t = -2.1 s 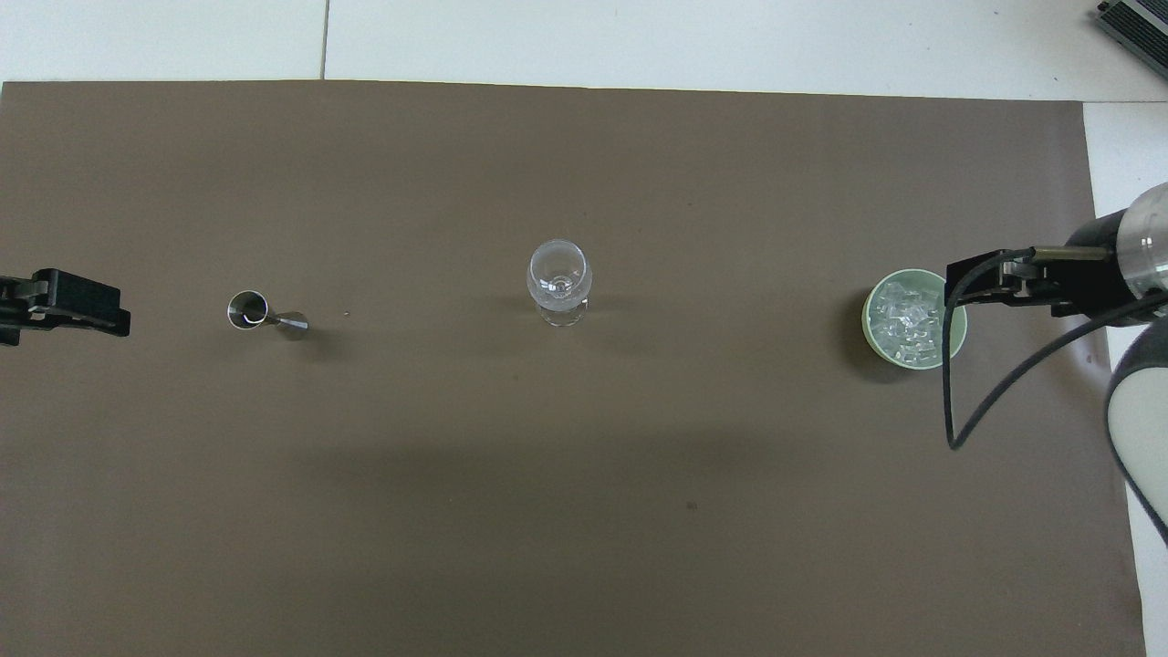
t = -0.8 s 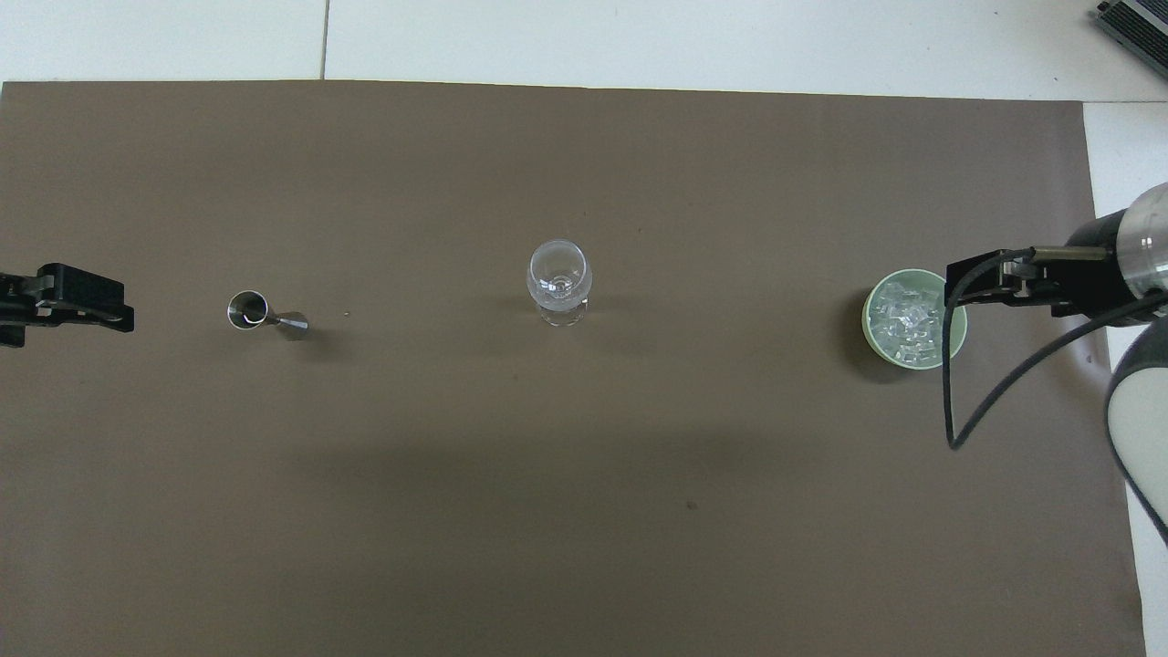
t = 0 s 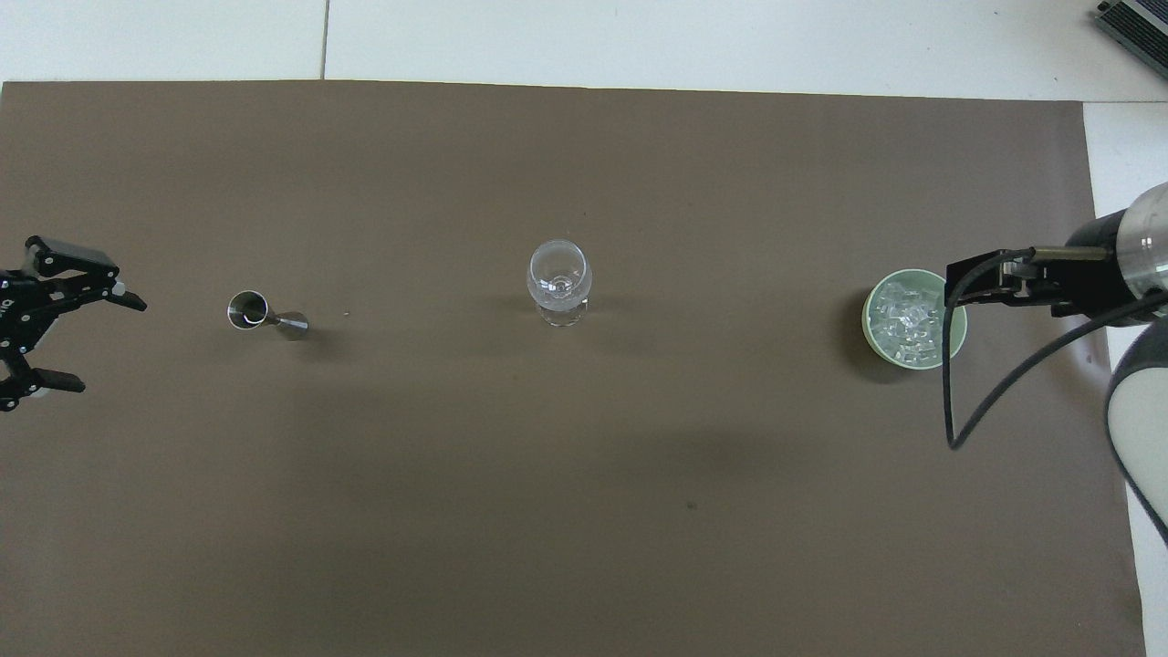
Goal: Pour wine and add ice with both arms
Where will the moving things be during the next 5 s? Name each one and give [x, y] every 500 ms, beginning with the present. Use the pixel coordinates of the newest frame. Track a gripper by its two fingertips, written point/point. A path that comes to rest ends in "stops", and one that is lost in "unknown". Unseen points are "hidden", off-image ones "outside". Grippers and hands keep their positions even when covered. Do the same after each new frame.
robot's left gripper: [137, 304]/[81, 380] [137, 290]/[125, 376] [140, 300]/[155, 377] [150, 313]/[184, 375] [175, 323]/[214, 379] [195, 326]/[239, 377] [235, 308]/[284, 351] [246, 303]/[298, 342] [256, 302]/[297, 331] [269, 306]/[290, 321] [274, 309]/[286, 317]

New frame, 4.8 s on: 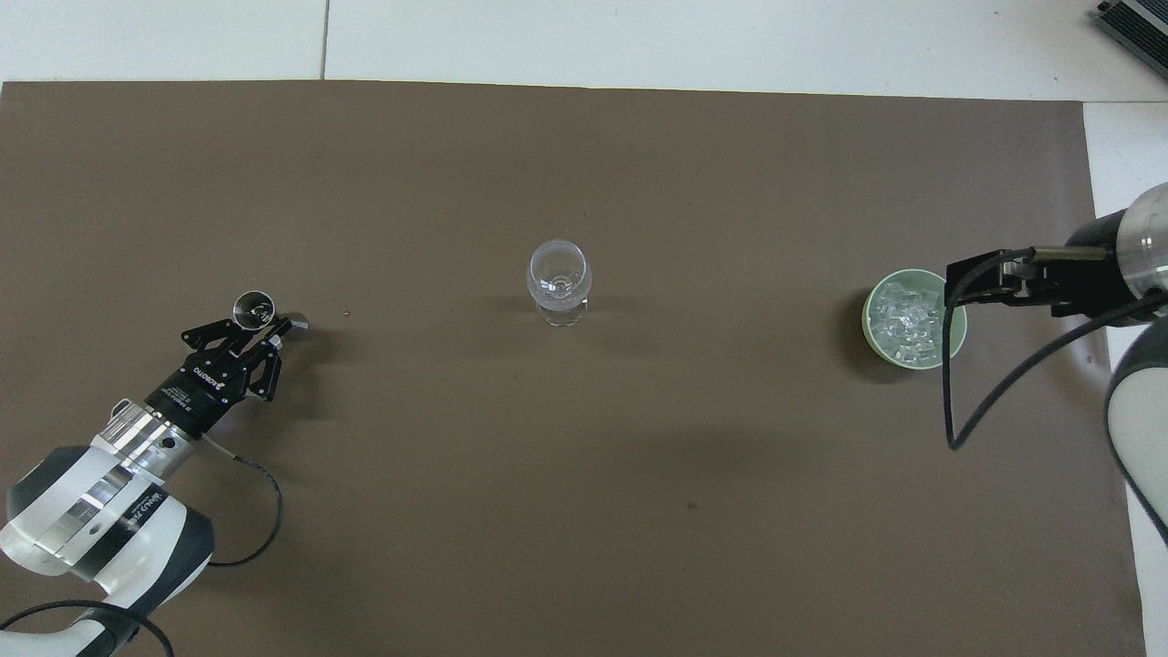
steel jigger: [270, 316] [268, 314] [269, 285] [289, 259] [344, 238] [405, 226] [450, 221] [483, 223] [501, 231] [508, 236] [517, 244]
robot's left gripper: [273, 309]/[286, 318] [272, 308]/[284, 316] [258, 282]/[271, 290] [293, 252]/[306, 261] [341, 235]/[355, 244] [404, 217]/[418, 227] [449, 216]/[463, 227] [478, 217]/[491, 229] [495, 220]/[508, 234] [499, 218]/[510, 232] [509, 230]/[518, 245]

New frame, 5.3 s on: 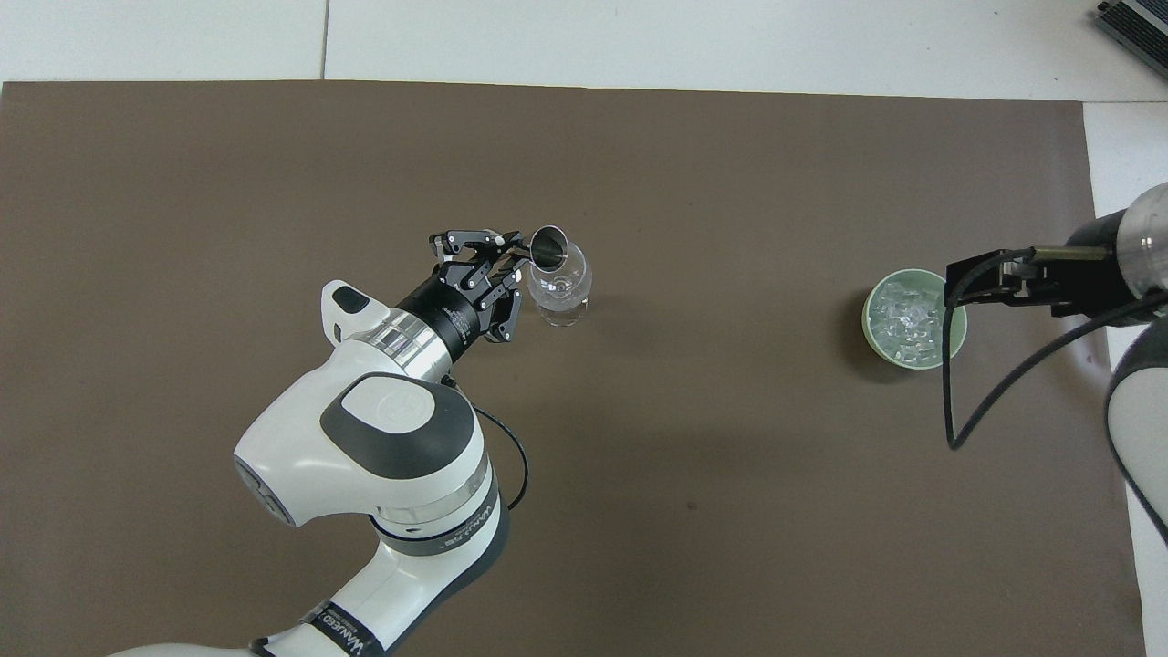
steel jigger: [524, 250] [518, 241] [512, 231] stops
robot's left gripper: [513, 232]/[521, 247] [506, 224]/[513, 239] [498, 214]/[503, 229] stops

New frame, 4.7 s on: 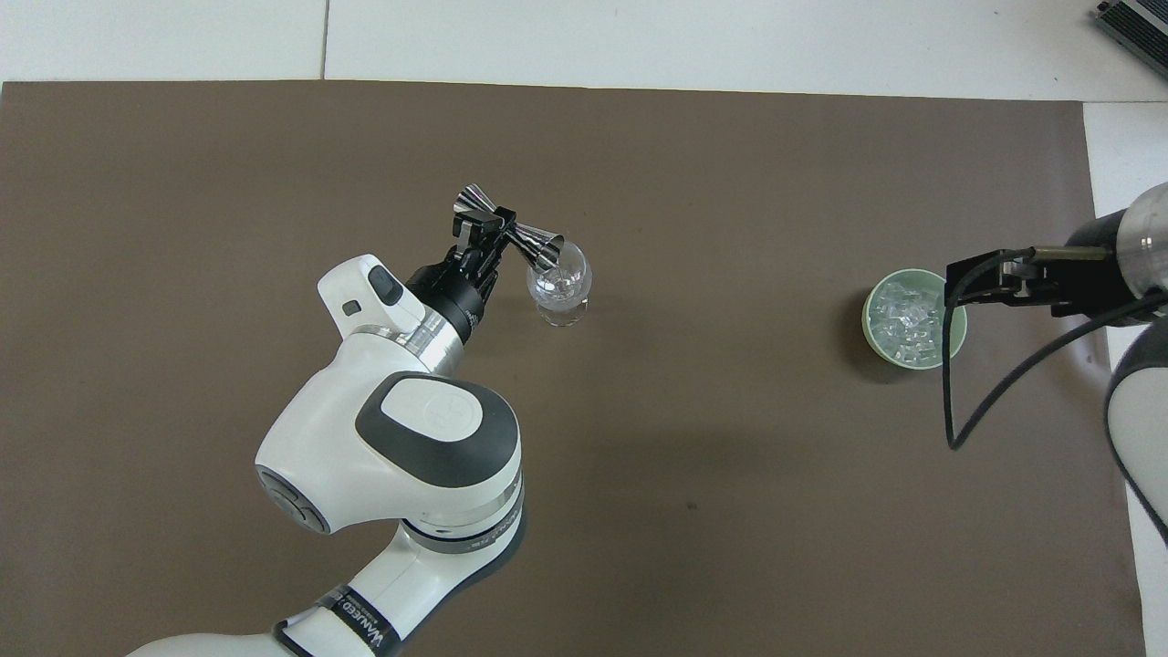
robot's left gripper: [505, 210]/[503, 224] [503, 208]/[500, 221] [503, 196]/[500, 209] [504, 193]/[499, 206] [504, 193]/[499, 205] [509, 195]/[503, 207] [509, 195]/[503, 207] [509, 195]/[503, 207] [509, 196]/[503, 208] [508, 201]/[505, 214] [479, 187]/[481, 202]

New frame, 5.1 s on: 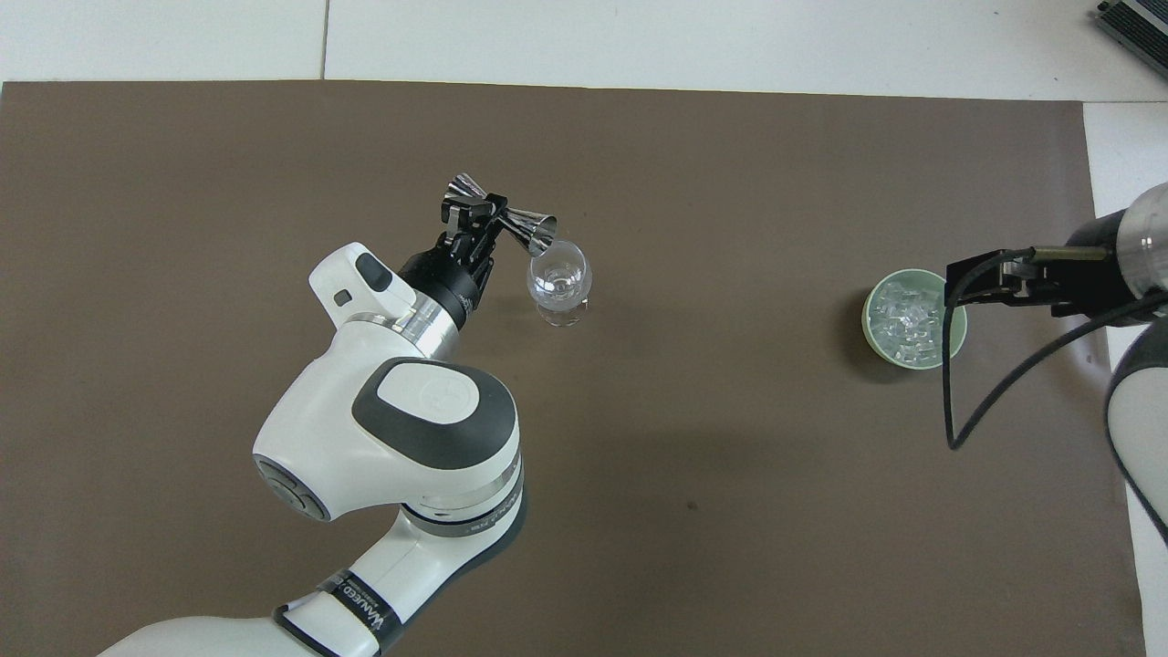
steel jigger: [504, 214] [426, 185] [355, 202] [294, 238] [244, 272] [240, 293] [245, 298] [248, 302] stops
robot's left gripper: [467, 181]/[470, 196] [401, 171]/[411, 186] [348, 188]/[362, 201] [293, 233]/[306, 244] [248, 268]/[261, 277] [247, 291]/[257, 299] [250, 293]/[260, 301] [255, 296]/[265, 304] [246, 291]/[272, 313] [228, 291]/[269, 339] [198, 294]/[223, 358]
robot's right gripper: [1063, 303]/[959, 294] [1063, 303]/[959, 294] [1063, 303]/[959, 294] [1063, 303]/[959, 294] [1063, 303]/[959, 294] [1063, 303]/[959, 294] [1063, 303]/[959, 294] [1064, 301]/[960, 292] [1023, 252]/[936, 242] [980, 274]/[913, 263] [966, 312]/[908, 302]

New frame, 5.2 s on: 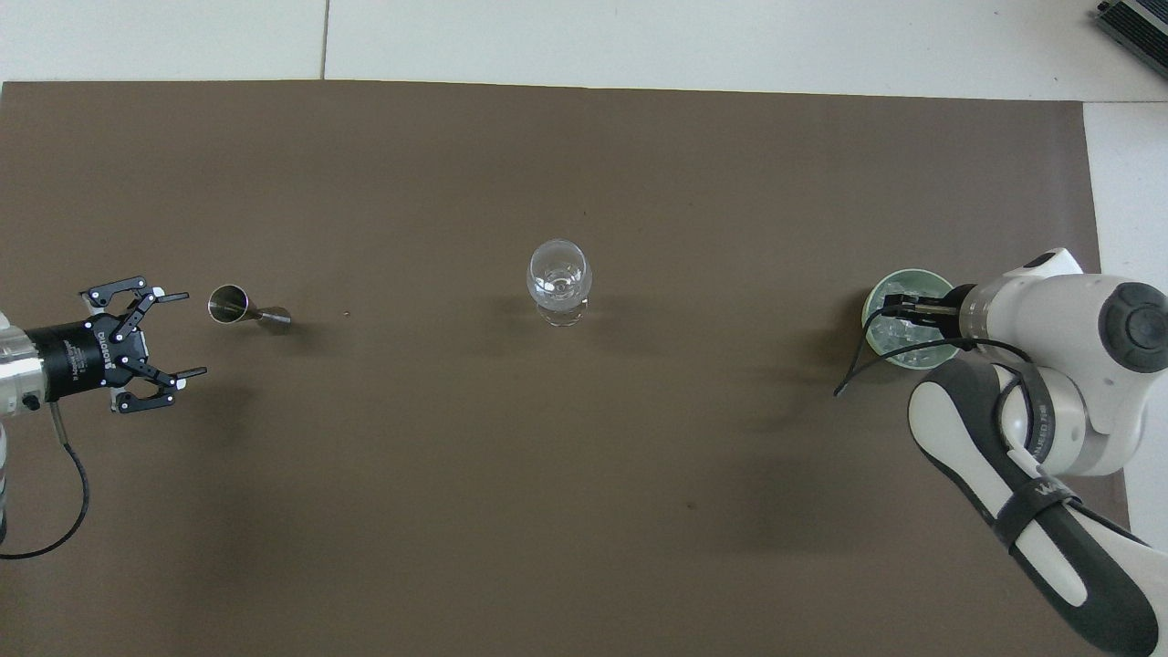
clear ice cube: [900, 310] [900, 310] [905, 296] [871, 274] [767, 264] [619, 246] [563, 248] [547, 266] [546, 274] [549, 279] [555, 287]
robot's left gripper: [185, 296]/[203, 364] [143, 292]/[142, 364] [123, 290]/[94, 354] [107, 292]/[46, 341] [100, 282]/[18, 315] [65, 296]/outside [125, 309]/[20, 320] [114, 313]/[6, 324] [124, 320]/[17, 330] stops
robot's right gripper: [961, 313]/[909, 304] [941, 308]/[919, 304] [945, 281]/[921, 278] [901, 253]/[875, 251] [783, 256]/[757, 250] [648, 234]/[625, 223] [601, 233]/[578, 223] [582, 259]/[559, 251] stops

